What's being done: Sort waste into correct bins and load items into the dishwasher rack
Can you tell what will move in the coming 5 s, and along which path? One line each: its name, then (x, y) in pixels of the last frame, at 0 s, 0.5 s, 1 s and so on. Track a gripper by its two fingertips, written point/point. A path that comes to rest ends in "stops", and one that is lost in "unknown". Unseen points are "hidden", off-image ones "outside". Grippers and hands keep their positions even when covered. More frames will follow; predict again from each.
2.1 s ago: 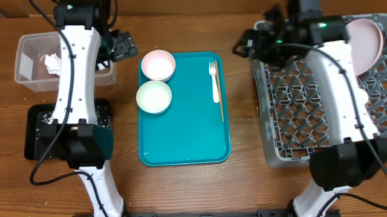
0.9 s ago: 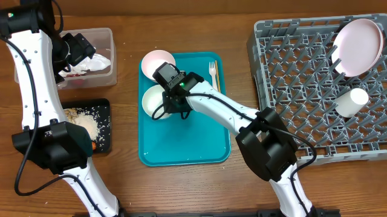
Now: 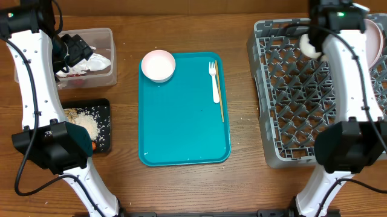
white bowl: (316, 46) (334, 63) (333, 63) (333, 65) (334, 69) (318, 46) (294, 45) (310, 53) (313, 59) (314, 65) (314, 71)
robot's right gripper: (341, 47)/(343, 48) (330, 46)/(354, 55) (304, 56)/(324, 60) (312, 58)/(321, 60) (320, 61)/(320, 61) (312, 32)/(312, 32) (302, 35)/(302, 35) (318, 43)/(319, 46) (360, 44)/(370, 57) (313, 50)/(313, 50) (325, 65)/(325, 65)

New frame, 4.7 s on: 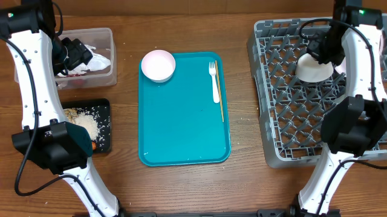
pink bowl: (158, 66) (158, 66) (158, 66) (158, 66) (158, 66) (168, 73) (185, 85) (187, 88) (187, 88) (212, 71) (261, 63)
robot's right gripper: (316, 59)/(316, 59) (323, 68)/(324, 68) (301, 60)/(302, 61) (177, 57)/(203, 55) (161, 78)/(184, 77) (191, 83)/(195, 84) (192, 79)/(217, 80) (160, 98)/(178, 89) (173, 95)/(180, 92) (177, 94)/(177, 94) (264, 43)/(264, 43)

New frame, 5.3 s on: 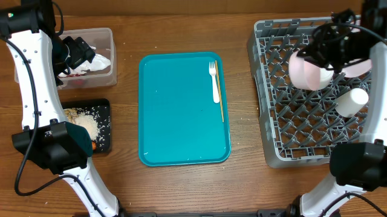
pink bowl: (305, 71) (309, 85) (314, 99) (296, 93) (312, 99) (306, 96) (300, 96) (313, 111) (311, 113) (310, 116) (309, 117)
robot's right gripper: (298, 56)/(298, 56) (314, 82)/(314, 82) (321, 90)/(321, 90) (303, 85)/(303, 85) (319, 90)/(319, 90) (313, 86)/(313, 86) (307, 86)/(307, 87) (351, 93)/(353, 96) (335, 87)/(337, 89) (318, 109)/(319, 109) (289, 85)/(294, 90)

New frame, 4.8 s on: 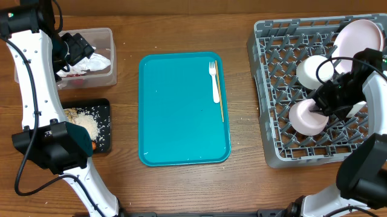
white plastic fork: (214, 82) (214, 82) (214, 82) (214, 82) (215, 79) (218, 72) (237, 56) (269, 61) (267, 77) stops
robot's right gripper: (309, 108)/(309, 108) (214, 72)/(239, 74) (198, 83)/(216, 82) (201, 86)/(217, 84) (207, 91)/(214, 90) (207, 100)/(207, 100) (241, 56)/(241, 56) (270, 53)/(283, 52) (241, 48)/(262, 49) (203, 89)/(221, 87) (204, 86)/(222, 85)

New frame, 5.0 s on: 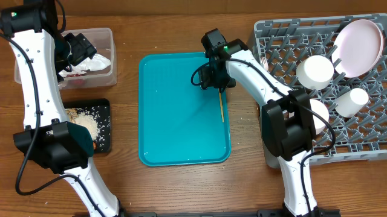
wooden chopstick: (220, 91) (218, 92) (204, 95) (200, 95) (200, 98) (235, 56) (273, 30) (270, 74) stops
robot's right gripper: (204, 86)/(222, 85) (202, 92)/(220, 91) (202, 95)/(210, 94) (198, 100)/(204, 99) (199, 101)/(200, 101) (211, 83)/(211, 83) (287, 45)/(287, 46) (269, 61)/(288, 63) (295, 73)/(308, 76) (286, 137)/(317, 151) (286, 107)/(316, 119)

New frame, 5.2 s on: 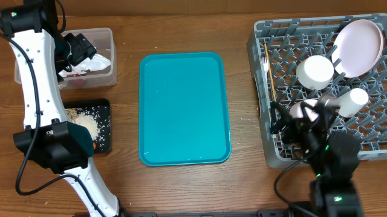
robot's left gripper: (64, 79)/(90, 58) (64, 79)/(90, 58) (64, 79)/(90, 58) (64, 79)/(90, 58) (64, 79)/(90, 58) (86, 72)/(115, 56) (95, 65)/(128, 54) (102, 96)/(137, 98) (95, 125)/(129, 123) (89, 131)/(122, 126) (89, 131)/(122, 126)
robot's right gripper: (272, 103)/(301, 103) (272, 119)/(301, 115) (283, 123)/(312, 124) stops

